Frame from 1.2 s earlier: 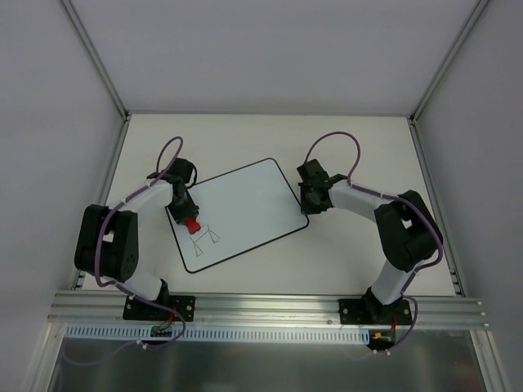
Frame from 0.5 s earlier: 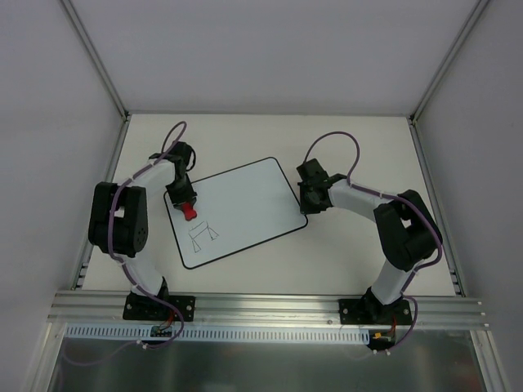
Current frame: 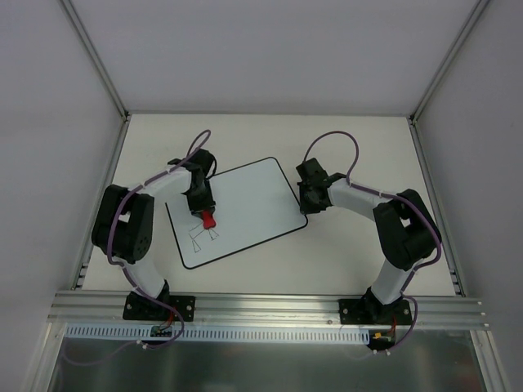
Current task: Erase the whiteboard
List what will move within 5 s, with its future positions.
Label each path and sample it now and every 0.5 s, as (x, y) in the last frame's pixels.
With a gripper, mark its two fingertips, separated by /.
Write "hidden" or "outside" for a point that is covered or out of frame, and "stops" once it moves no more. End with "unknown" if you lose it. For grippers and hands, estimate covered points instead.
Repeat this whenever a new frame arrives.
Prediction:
red bone-shaped eraser: (208, 219) (182, 210) (218, 231) (213, 226) (191, 230) (216, 234) (202, 236) (184, 242) (193, 250) (201, 255) (191, 251)
robot's left gripper: (203, 216)/(209, 215) (178, 209)/(184, 206) (215, 228)/(221, 227) (208, 224)/(213, 222) (181, 230)/(186, 227) (216, 231)/(221, 230) (193, 234)/(198, 231) (176, 241)/(181, 238) (189, 248)/(195, 246) (200, 252)/(205, 250) (186, 249)/(191, 246)

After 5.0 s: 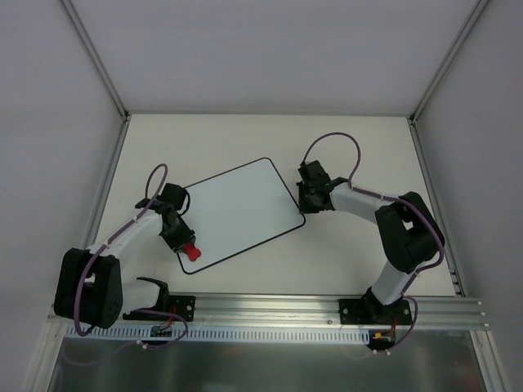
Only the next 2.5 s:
red bone-shaped eraser: (191, 251) (210, 238) (208, 211) (147, 207) (141, 205) (141, 205)
robot's left gripper: (186, 249)/(191, 246) (204, 236)/(210, 234) (204, 209)/(209, 206) (140, 206)/(145, 202) (131, 211)/(144, 198) (110, 182)/(135, 162)
robot's right gripper: (303, 212)/(303, 212) (302, 212)/(302, 212) (303, 212)/(303, 212) (307, 221)/(331, 217) (317, 211)/(344, 206) (350, 171)/(385, 167)

